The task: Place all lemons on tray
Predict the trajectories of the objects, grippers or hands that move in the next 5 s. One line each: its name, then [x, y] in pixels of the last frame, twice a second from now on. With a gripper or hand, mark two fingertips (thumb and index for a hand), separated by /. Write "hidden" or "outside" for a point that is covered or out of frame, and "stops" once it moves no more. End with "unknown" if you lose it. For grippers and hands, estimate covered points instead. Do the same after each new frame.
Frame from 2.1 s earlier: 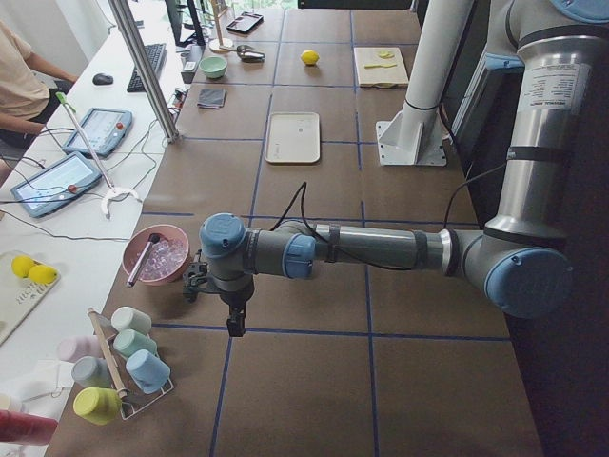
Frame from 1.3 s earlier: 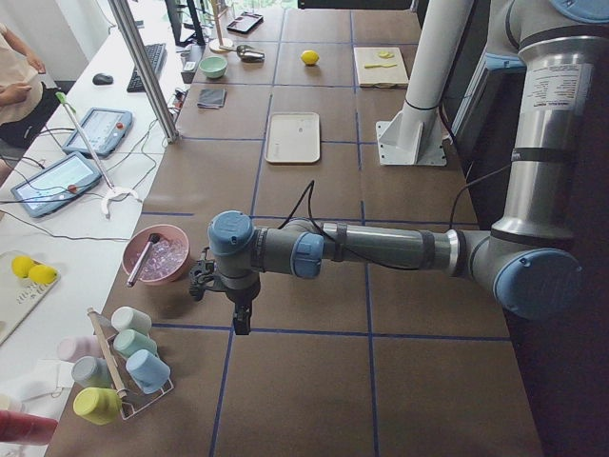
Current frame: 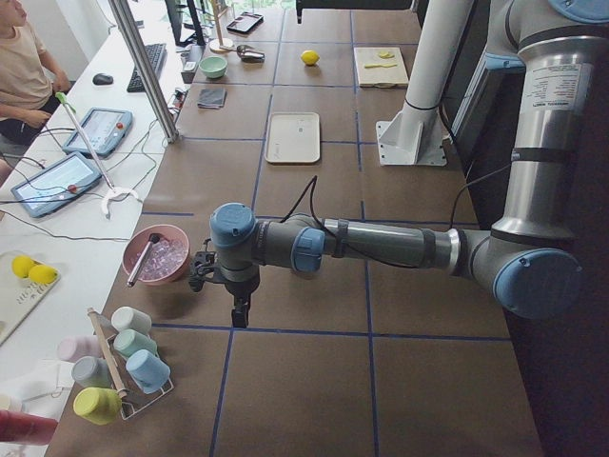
yellow lemon: [309, 57] [309, 57] [309, 57] [309, 57] [309, 57] [308, 63] [307, 74] [305, 88] [302, 110] [300, 120] [300, 124]
hand on the left: [45, 113]/[50, 118] [47, 104]/[53, 109] [49, 94]/[55, 99] [51, 84]/[57, 90] [84, 77]/[94, 83] [101, 73]/[112, 80] stops
hand on the right: [57, 87]/[56, 93] [56, 85]/[55, 92] [56, 84]/[54, 91] [55, 82]/[53, 90] [59, 78]/[59, 86] [64, 74]/[66, 82] [71, 71]/[74, 77] [76, 68]/[79, 74] stops
robot's right gripper: [300, 24]/[300, 17] [298, 45]/[300, 39] [304, 55]/[306, 48] [308, 60]/[310, 51] [309, 63]/[310, 54] [309, 63]/[310, 57] [303, 66]/[306, 61] [302, 96]/[307, 93] [297, 120]/[304, 116] [294, 127]/[300, 123] [294, 129]/[301, 124]

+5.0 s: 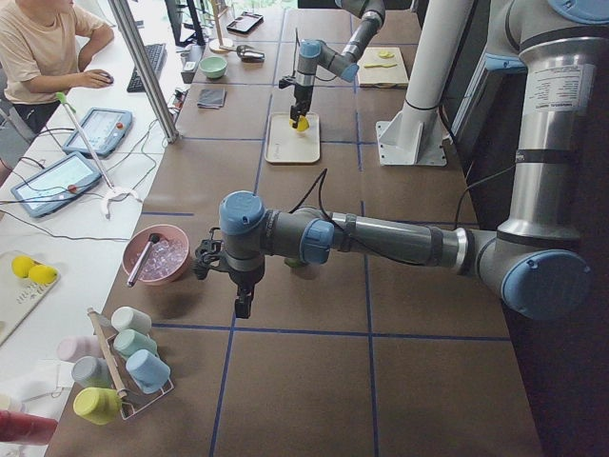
robot's left gripper: [246, 315]/[253, 282] [246, 314]/[253, 282] [254, 314]/[260, 282] [264, 314]/[272, 282] [287, 273]/[286, 244] [299, 261]/[289, 237] [300, 265]/[288, 244] [302, 266]/[291, 245] [303, 265]/[292, 244] [304, 268]/[294, 248] [301, 257]/[294, 242]
robot's right gripper: [294, 129]/[301, 124] [294, 128]/[303, 121] [293, 102]/[302, 96] [293, 59]/[299, 52] [297, 32]/[297, 24] stops

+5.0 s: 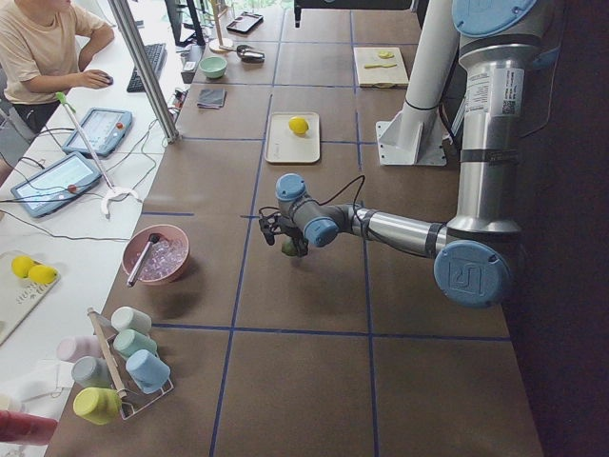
dark green lemon: [293, 248] [288, 171] [289, 153] [291, 143] [292, 137] hidden hidden hidden hidden [294, 142] [294, 142]
hand on the left: [101, 72]/[112, 80] [101, 72]/[112, 80] [101, 72]/[112, 80] [101, 72]/[112, 80] [101, 72]/[112, 80] [101, 72]/[112, 80] [101, 72]/[112, 80] [91, 78]/[101, 86] [56, 98]/[62, 107] [20, 118]/[22, 128] [8, 123]/[11, 131]
hand on the right: [78, 67]/[81, 73] [78, 67]/[81, 73] [78, 67]/[81, 73] [78, 67]/[81, 73] [78, 67]/[81, 73] [78, 67]/[81, 73] [79, 67]/[82, 73] [77, 67]/[80, 74] [71, 69]/[75, 76] [64, 71]/[69, 78] [64, 71]/[69, 78]
robot's left gripper: [301, 255]/[294, 239] [293, 181]/[287, 166] [292, 143]/[287, 129] [293, 145]/[289, 132] [296, 145]/[292, 132] [297, 146]/[292, 130] [292, 140]/[287, 120] [274, 176]/[271, 152] [255, 254]/[263, 227] [234, 311]/[248, 280] [251, 316]/[261, 284]
robot's right gripper: [297, 28]/[297, 19] [297, 28]/[297, 19] [298, 28]/[297, 20] [298, 28]/[298, 20] [298, 29]/[298, 20] [298, 29]/[298, 20] [298, 27]/[298, 19] [295, 18]/[295, 9] [294, 12]/[294, 3] stops

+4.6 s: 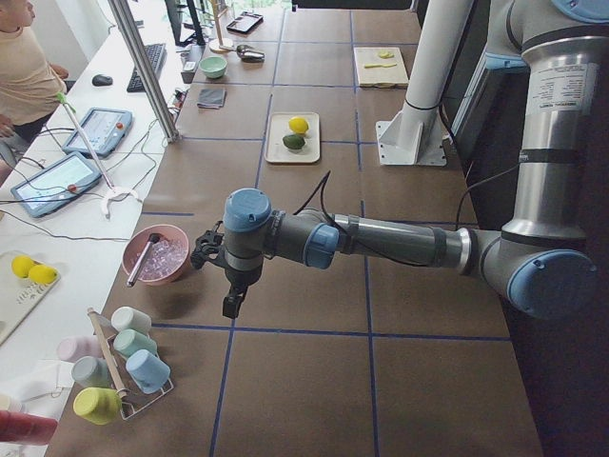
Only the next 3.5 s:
hand on the left: [12, 123]/[13, 133] [6, 124]/[10, 131] [3, 124]/[6, 129] [2, 124]/[5, 129] [3, 123]/[6, 129] [21, 114]/[25, 119] [39, 104]/[43, 110] [57, 95]/[62, 101]
robot's left gripper: [235, 315]/[249, 284] [254, 317]/[263, 284] [257, 317]/[266, 284] [260, 315]/[269, 283] [266, 314]/[275, 283] [268, 309]/[276, 277] [270, 314]/[277, 281] [271, 318]/[278, 285]

